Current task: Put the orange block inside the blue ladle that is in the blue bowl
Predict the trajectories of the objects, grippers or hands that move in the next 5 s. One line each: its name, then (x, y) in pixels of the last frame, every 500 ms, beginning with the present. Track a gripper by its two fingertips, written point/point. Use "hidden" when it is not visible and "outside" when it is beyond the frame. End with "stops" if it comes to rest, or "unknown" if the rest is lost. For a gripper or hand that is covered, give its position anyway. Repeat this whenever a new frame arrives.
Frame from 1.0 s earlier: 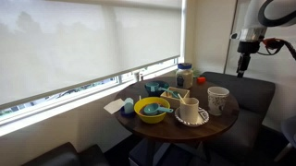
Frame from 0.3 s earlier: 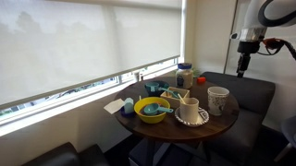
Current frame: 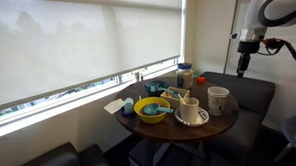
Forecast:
gripper: (239, 73)/(239, 78) (239, 73)/(239, 78) (240, 73)/(236, 78) (237, 72)/(228, 75) (224, 60)/(218, 62) (220, 68)/(218, 70) (217, 68)/(215, 71) (209, 71)/(210, 75) (206, 76)/(209, 80) (203, 75)/(206, 79) (202, 78)/(204, 81)

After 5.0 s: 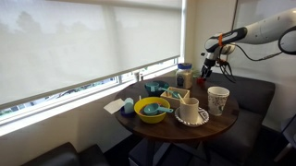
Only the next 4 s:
orange block: (201, 80) (201, 77) (201, 74) (197, 49) (183, 50) (172, 58) (161, 68) (157, 74) (155, 85)
gripper: (202, 78)/(204, 81) (201, 79)/(202, 80) (202, 73)/(202, 74) (198, 47)/(199, 49) (184, 50)/(187, 51) (171, 57)/(174, 59) (161, 66)/(163, 69) (156, 67)/(160, 70) (158, 60)/(166, 66)

